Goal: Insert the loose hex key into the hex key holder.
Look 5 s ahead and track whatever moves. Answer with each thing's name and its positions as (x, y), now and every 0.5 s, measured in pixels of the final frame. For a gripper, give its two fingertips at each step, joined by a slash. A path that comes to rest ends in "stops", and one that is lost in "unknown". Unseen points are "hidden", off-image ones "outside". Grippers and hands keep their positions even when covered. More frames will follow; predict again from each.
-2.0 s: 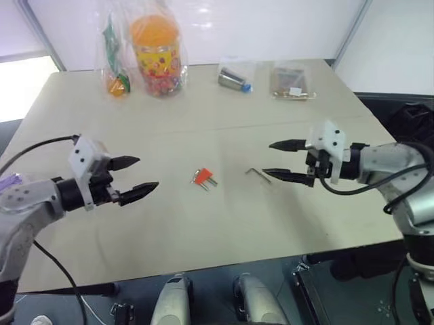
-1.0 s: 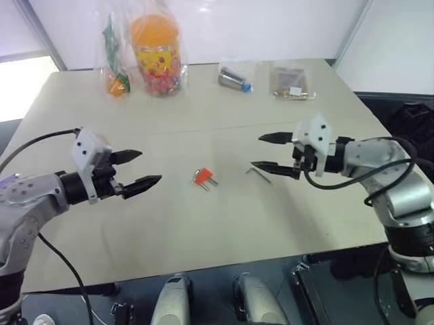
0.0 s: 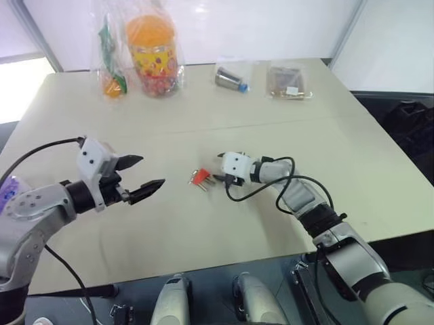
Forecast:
orange hex key holder with keys: (203, 178) (193, 182) (188, 184) (182, 186) (178, 186) (180, 163) (181, 137) (182, 120) (182, 120) (182, 123) (182, 126)
left gripper: (144, 158)/(165, 179) (142, 156)/(165, 178) (140, 157)/(163, 178) (138, 157)/(162, 177) (138, 158)/(163, 178) (152, 138)/(174, 158) (170, 113)/(188, 133) (182, 101)/(196, 119) (184, 114)/(191, 118) (185, 118)/(191, 122) (186, 122)/(192, 126)
right gripper: (217, 156)/(212, 175) (205, 165)/(201, 186) (197, 168)/(193, 189) (189, 171)/(184, 192) (184, 177)/(183, 191) (186, 154)/(186, 168) (188, 126)/(191, 142) (189, 109)/(192, 125) (186, 106)/(189, 123) (215, 125)/(213, 145) (245, 144)/(237, 167)

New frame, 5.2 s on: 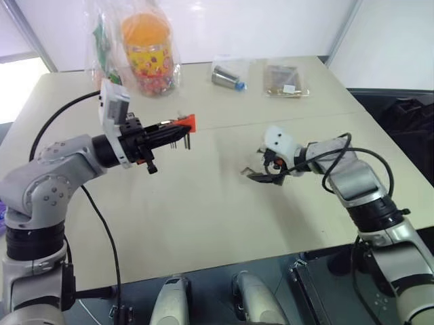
orange hex key holder with keys: (182, 127) (180, 130) (181, 129) (182, 123) (185, 115) (187, 109) stops
silver L-shaped hex key: (254, 173) (254, 172) (252, 143) (237, 93) (210, 71) (188, 54) (190, 60) (192, 66) stops
left gripper: (186, 123)/(192, 127) (184, 126)/(191, 131) (185, 125)/(191, 129) (186, 119)/(192, 123) (189, 110)/(195, 114) (191, 104)/(197, 108) stops
right gripper: (256, 152)/(246, 176) (253, 161)/(245, 175) (247, 133)/(245, 136) (234, 76)/(231, 79) (208, 52)/(205, 56) (187, 33)/(182, 38) (189, 39)/(185, 44) (192, 45)/(188, 49) stops

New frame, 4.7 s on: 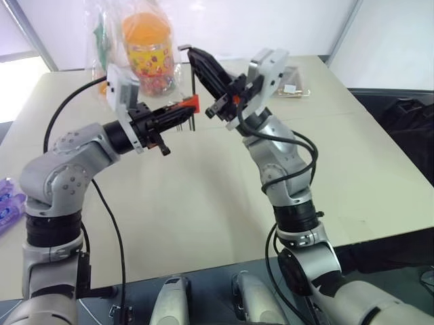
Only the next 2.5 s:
orange hex key holder with keys: (186, 109) (186, 108) (186, 107) (186, 106) (198, 132) (224, 166)
silver L-shaped hex key: (191, 68) (192, 69) (193, 71) (195, 100) (206, 132) (229, 166)
left gripper: (190, 104)/(196, 108) (190, 103)/(196, 107) (190, 102)/(196, 106) (190, 101)/(196, 105) (201, 129)/(207, 132) (227, 161)/(231, 164)
right gripper: (191, 47)/(187, 51) (192, 48)/(188, 52) (195, 50)/(191, 55) (204, 62)/(179, 82) (259, 115)/(234, 137) (278, 129)/(254, 152)

